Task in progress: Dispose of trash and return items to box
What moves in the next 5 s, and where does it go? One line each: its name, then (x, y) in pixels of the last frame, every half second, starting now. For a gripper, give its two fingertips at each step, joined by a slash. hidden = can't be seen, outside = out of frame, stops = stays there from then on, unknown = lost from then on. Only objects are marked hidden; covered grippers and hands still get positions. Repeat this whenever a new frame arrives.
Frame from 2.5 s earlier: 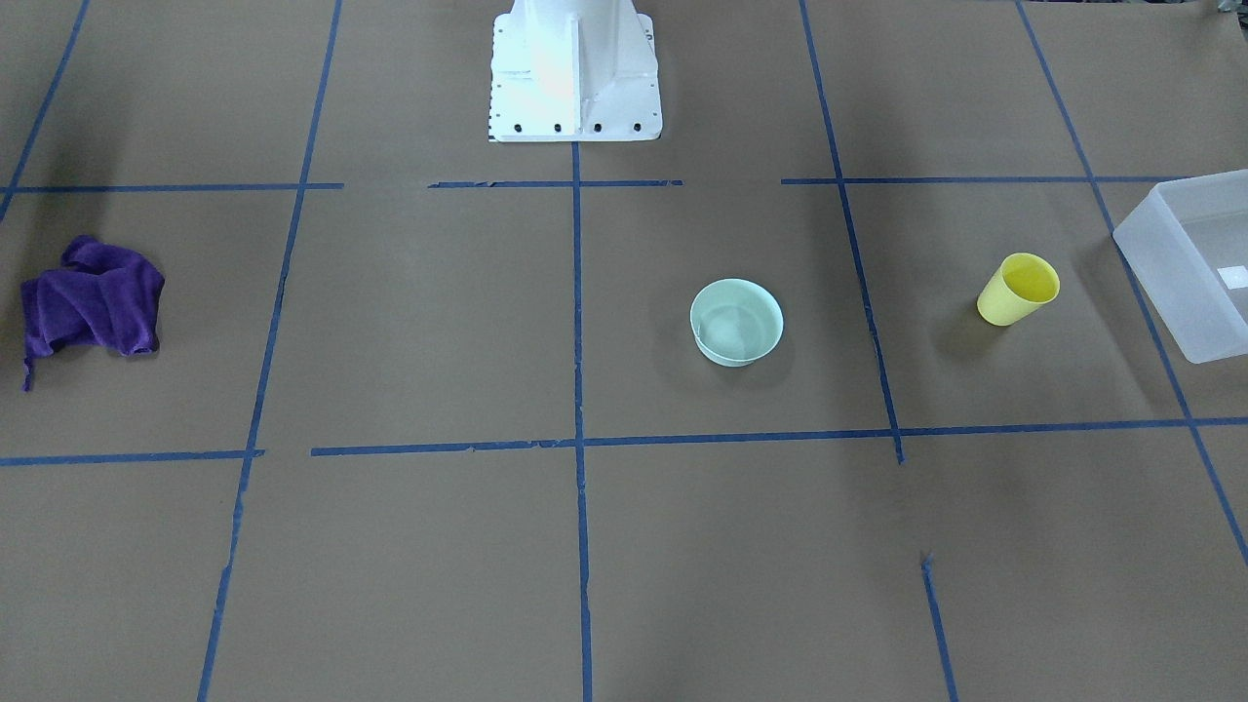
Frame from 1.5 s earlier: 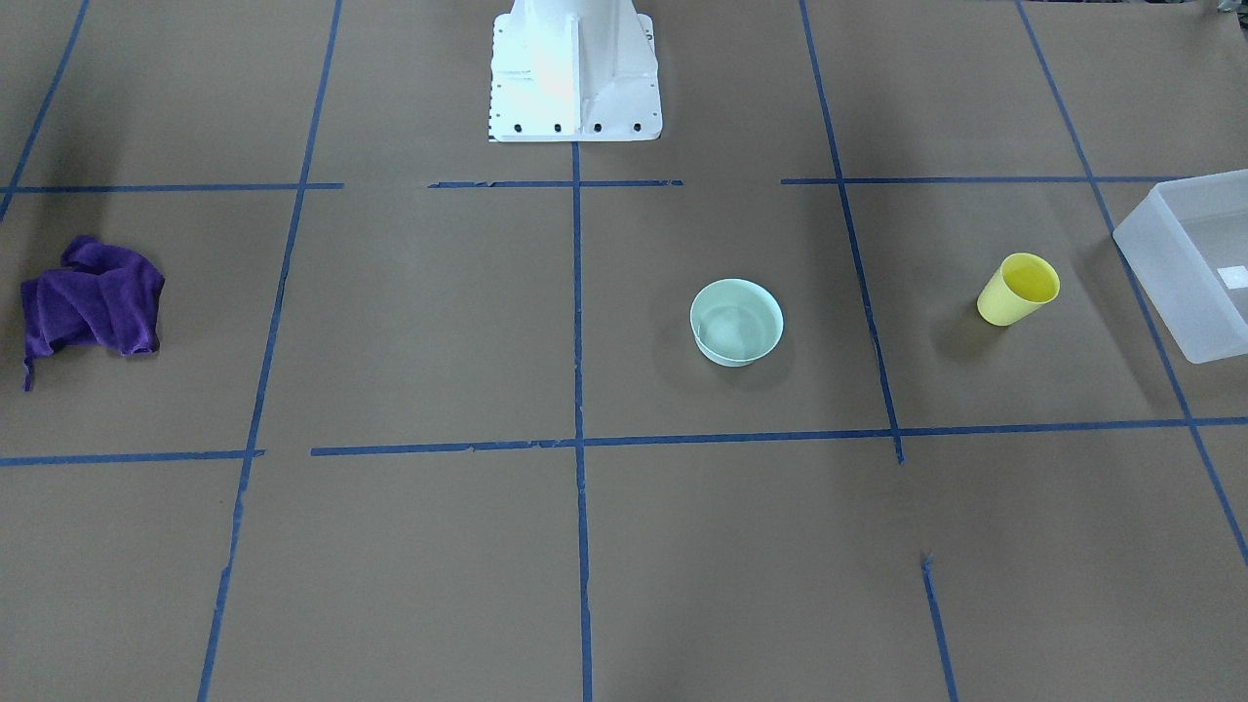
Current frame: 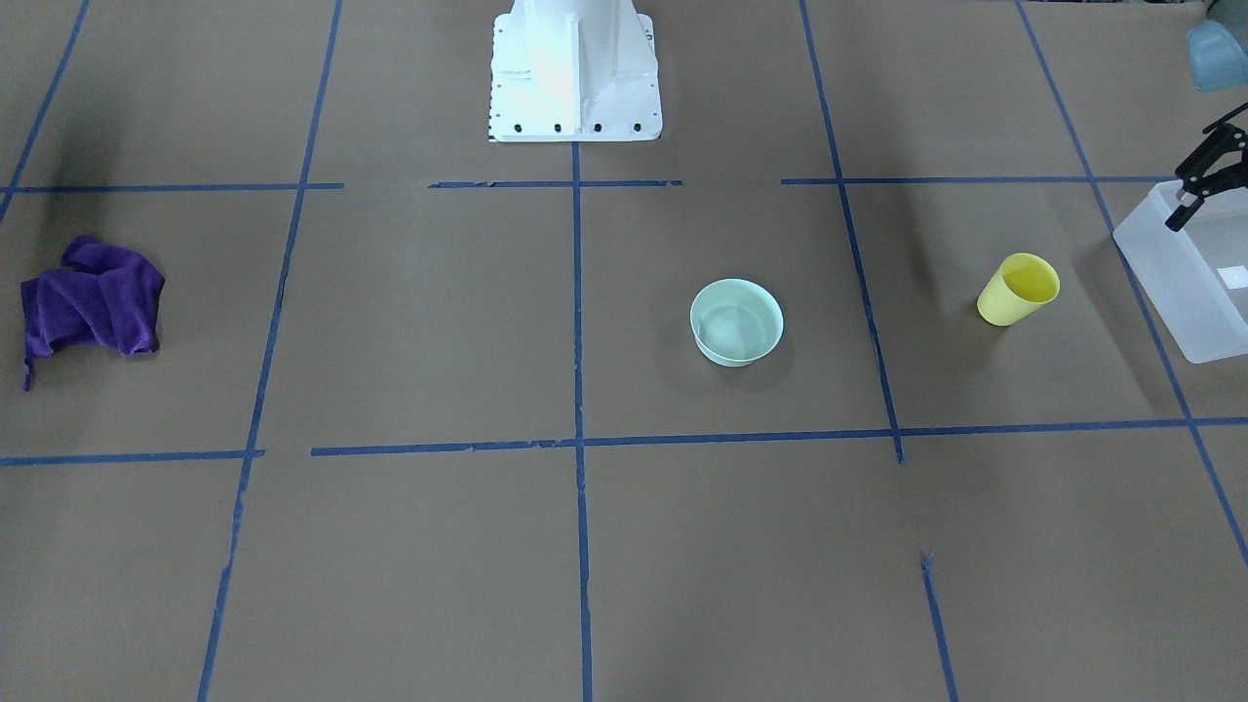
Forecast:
yellow cup: (1018, 289) (1018, 289) (1018, 289) (1023, 284) (1040, 265) (1064, 246) (1159, 228) (1240, 214) (1238, 225) (1237, 236) (1219, 240)
robot's left gripper: (1246, 266)/(1170, 234) (1156, 284)/(1098, 274) (1091, 284)/(1051, 280) (1067, 286)/(1040, 283) (1053, 283)/(1052, 283) (1102, 249)/(1100, 248) (1204, 227)/(1203, 226) outside outside outside outside

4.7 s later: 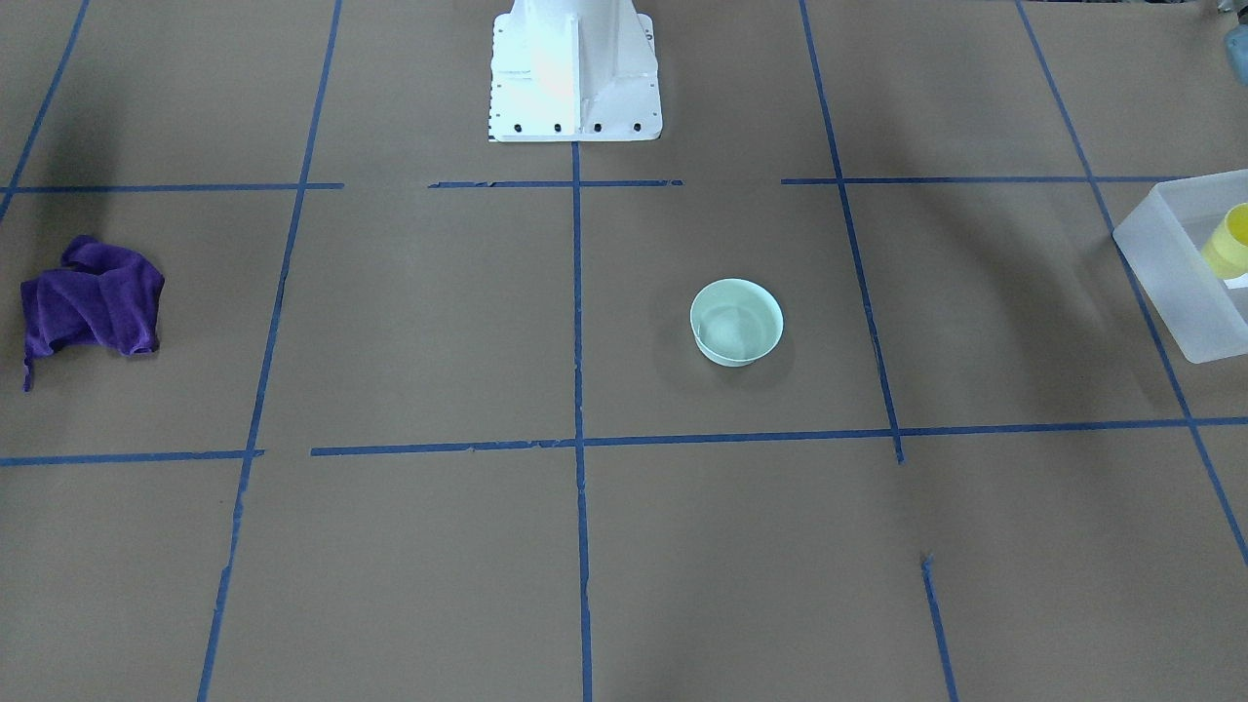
yellow cup: (1236, 240) (1211, 240) (1198, 242) (1204, 247) stops
robot's left gripper: outside (1245, 246)/(1243, 246) (1236, 250)/(1225, 245) outside/(1207, 239) outside/(1215, 233) outside/(1220, 230) stops
robot's right gripper: outside outside outside outside outside (74, 267)/outside (105, 298)/(39, 318) (104, 306)/(86, 312) (77, 268)/(70, 271) outside outside

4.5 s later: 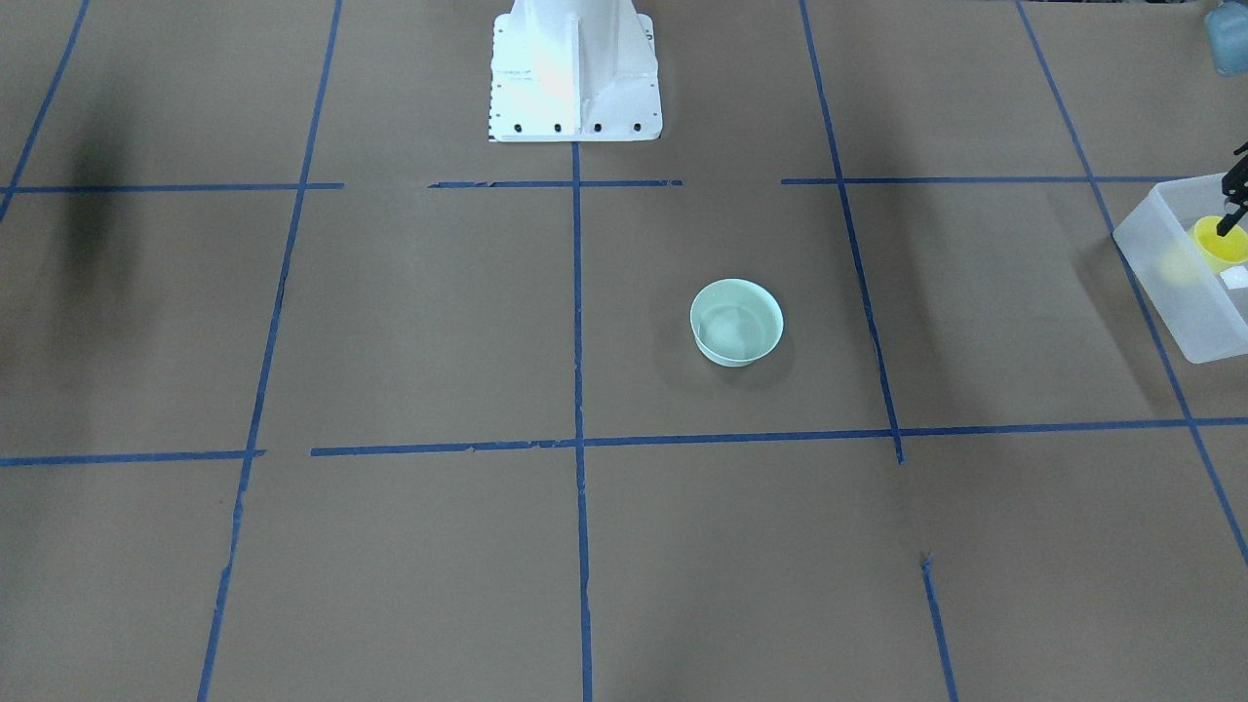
pale green bowl: (737, 322) (737, 322) (737, 322) (737, 322) (737, 322) (737, 322) (737, 322) (737, 322) (737, 322) (745, 308) (755, 293)
robot's left gripper: outside/(1222, 234) outside/(1221, 235) outside/(1221, 234) outside/(1221, 240) (1156, 257)/(1071, 234) (945, 253)/(876, 239) (841, 281)/(792, 282) (797, 308)/(768, 313) (794, 313)/(767, 319) (773, 307)/(771, 307) (852, 284)/(851, 284)

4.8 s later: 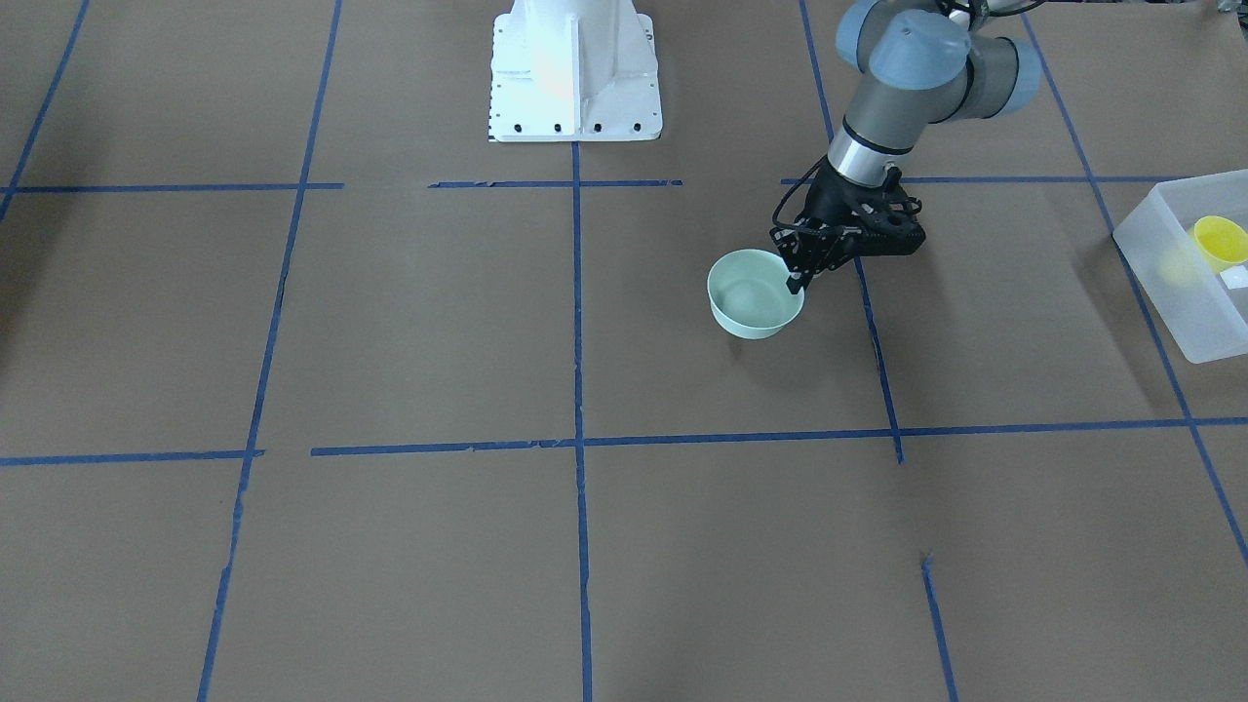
robot's left gripper: (798, 291)/(796, 291) (969, 280)/(967, 279) outside outside outside outside outside outside outside outside outside

